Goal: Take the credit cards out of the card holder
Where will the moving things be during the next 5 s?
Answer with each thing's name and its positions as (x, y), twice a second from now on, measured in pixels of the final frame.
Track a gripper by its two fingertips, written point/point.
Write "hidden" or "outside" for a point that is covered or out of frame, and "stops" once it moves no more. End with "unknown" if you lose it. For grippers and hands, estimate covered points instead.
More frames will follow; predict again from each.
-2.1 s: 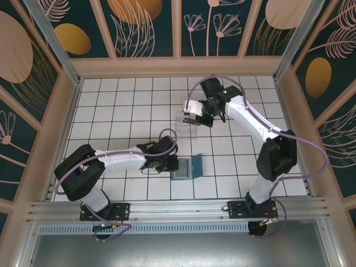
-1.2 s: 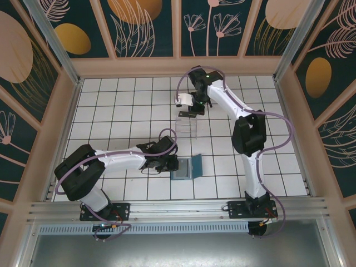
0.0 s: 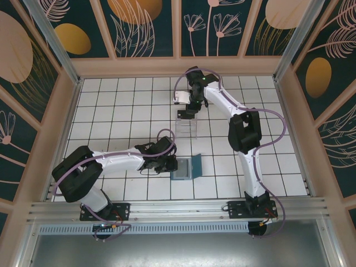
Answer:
blue card holder: (186, 167) (186, 167) (186, 167) (186, 167) (186, 167) (186, 167) (186, 167) (186, 167) (186, 167) (190, 168) (194, 168)
robot's left gripper: (174, 167)/(176, 167) (173, 168)/(175, 168) (173, 165)/(175, 165) (174, 159)/(176, 159) (165, 155)/(167, 155) (157, 154)/(159, 153) stops
robot's right gripper: (189, 111)/(189, 105) (189, 106)/(189, 100) (186, 101)/(189, 96) (185, 123)/(189, 123) (178, 147)/(182, 147) (170, 163)/(177, 162) (167, 168)/(175, 168) (165, 169)/(176, 169) (168, 169)/(180, 169) (174, 169)/(186, 169) (183, 170)/(196, 168)

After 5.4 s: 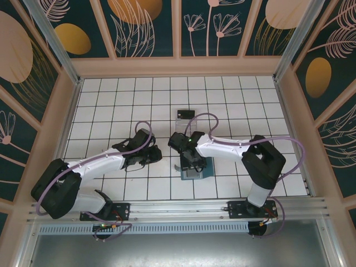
robot's left gripper: (158, 156)/(160, 156) (160, 154)/(162, 154) (166, 155)/(168, 155) (167, 156)/(168, 155) (167, 156)/(169, 156) (167, 157)/(169, 157) (167, 158)/(169, 157) (167, 159)/(169, 159) (168, 158)/(170, 158) (177, 155)/(178, 155) (183, 156)/(185, 155)
robot's right gripper: (188, 167)/(199, 166) (188, 169)/(200, 167) (182, 167)/(190, 168) (180, 169)/(188, 170) (186, 168)/(195, 169) (191, 169)/(199, 168) (191, 169)/(199, 167) (197, 168)/(207, 166) (202, 166)/(211, 164) (214, 166)/(222, 165) (216, 168)/(222, 168)

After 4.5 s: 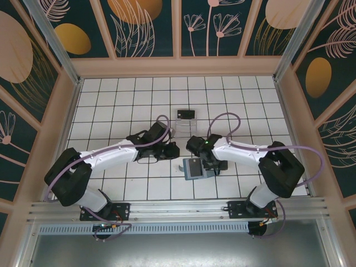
black credit card: (195, 167) (195, 167) (195, 167) (195, 167) (195, 167) (196, 167) (196, 167) (196, 167) (198, 167) (201, 164) (201, 158)
robot's left gripper: (177, 155)/(179, 154) (184, 156)/(185, 155) (182, 157)/(183, 157) (188, 158)/(189, 158) (192, 161)/(193, 161) (189, 165)/(190, 165) (188, 166)/(189, 166) (187, 166)/(189, 166) (187, 166)/(188, 166) (187, 166)/(188, 166) (183, 166)/(184, 166)
robot's right gripper: (214, 166)/(223, 165) (216, 168)/(223, 167) (204, 156)/(212, 156) (202, 164)/(206, 166) (200, 163)/(204, 164) (200, 164)/(203, 165) (200, 165)/(203, 166) (200, 166)/(201, 166) (202, 164)/(202, 165) (206, 163)/(206, 163) (206, 155)/(206, 155)

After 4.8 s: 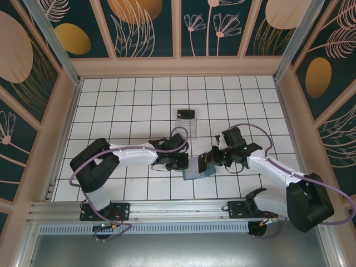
blue card holder: (199, 167) (192, 167) (183, 167) stops
black credit card: (202, 163) (200, 152) (196, 135) (192, 118) (188, 113) (187, 113) stops
robot's left gripper: (185, 166)/(186, 166) (176, 166)/(177, 166) (169, 163)/(170, 163) (167, 161)/(169, 162) (166, 157)/(169, 157) (165, 157)/(168, 157) (163, 158)/(166, 158) (164, 157)/(167, 157) (163, 156)/(166, 156) (163, 155)/(165, 154) (158, 148)/(161, 147)
robot's right gripper: (207, 160)/(207, 160) (204, 149)/(205, 149) (199, 133)/(199, 133) (194, 117)/(194, 116) (188, 105)/(189, 105) (187, 110)/(187, 110) (187, 113)/(187, 113) (185, 111)/(185, 107) (185, 109)/(186, 104) (182, 108)/(187, 106) (181, 129)/(185, 130)

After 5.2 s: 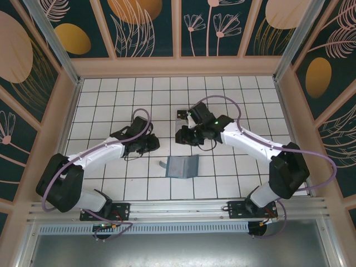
blue card holder: (182, 167) (182, 167) (182, 167) (182, 167) (185, 167) (187, 167) (188, 167) (190, 167) (192, 167) stops
robot's right gripper: (177, 141)/(182, 142) (168, 159)/(172, 160) (166, 166)/(170, 166) (167, 167)/(172, 168) (172, 168)/(177, 168) (176, 168)/(181, 169) (178, 168)/(184, 169) (184, 168)/(191, 169) (184, 168)/(192, 168) (192, 164)/(200, 163) (180, 167)/(187, 167)

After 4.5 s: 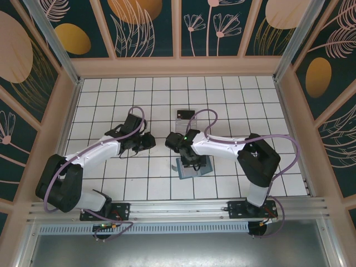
robot's left gripper: (151, 144)/(154, 143) (152, 142)/(154, 141) (152, 142)/(155, 142) (152, 142)/(155, 142) (152, 143)/(155, 142) (152, 143)/(155, 142) (152, 142)/(155, 142) (155, 142)/(158, 141) (165, 145)/(168, 144) (175, 149)/(177, 148) (186, 158)/(188, 158)
robot's right gripper: (192, 164)/(201, 163) (180, 167)/(187, 167) (178, 168)/(186, 168) (185, 167)/(192, 168) (189, 167)/(196, 166) (195, 165)/(203, 163) (200, 163)/(208, 161) (212, 160)/(220, 158) (215, 166)/(224, 165) (206, 158)/(215, 158) (199, 158)/(202, 159)

